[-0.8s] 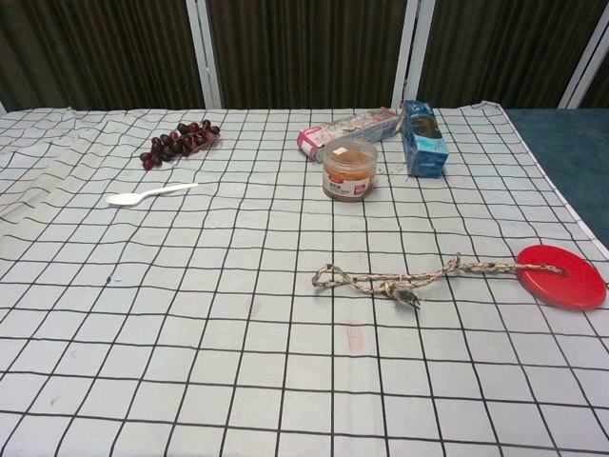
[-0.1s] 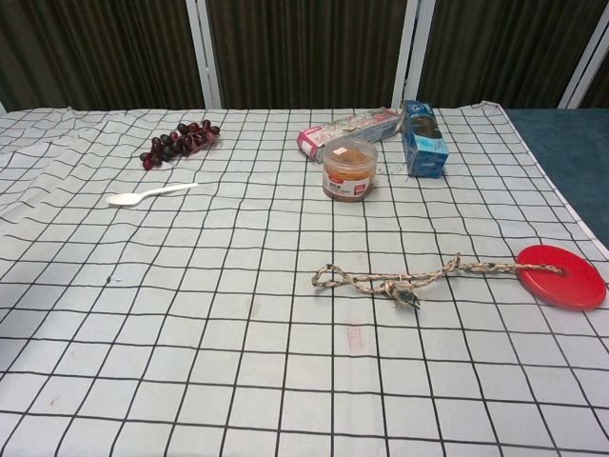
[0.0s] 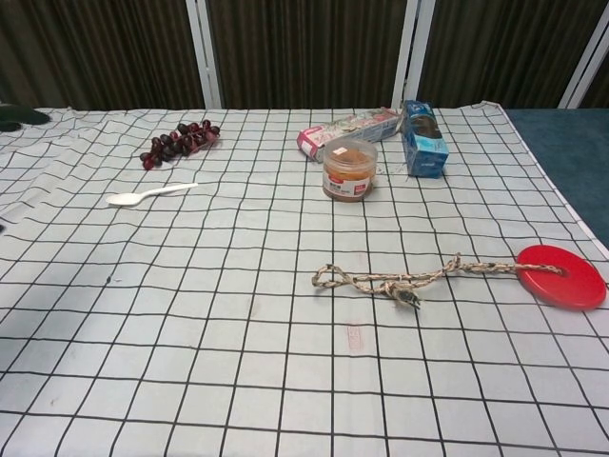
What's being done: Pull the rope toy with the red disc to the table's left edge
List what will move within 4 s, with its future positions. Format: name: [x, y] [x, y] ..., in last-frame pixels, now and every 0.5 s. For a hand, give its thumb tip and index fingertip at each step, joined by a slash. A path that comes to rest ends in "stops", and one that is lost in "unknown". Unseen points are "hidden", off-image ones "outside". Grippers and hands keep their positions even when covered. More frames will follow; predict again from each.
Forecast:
rope toy with red disc: [495, 277] [495, 277] [495, 277] [495, 277] [495, 277] [492, 277] [314, 265] [112, 259] [8, 264]
silver and black robot hand: [3, 228]/[50, 118] [230, 270]/[268, 177] [311, 290]/[343, 210] [324, 294]/[345, 249] [325, 289]/[333, 273] [315, 275]/[314, 274] outside outside outside

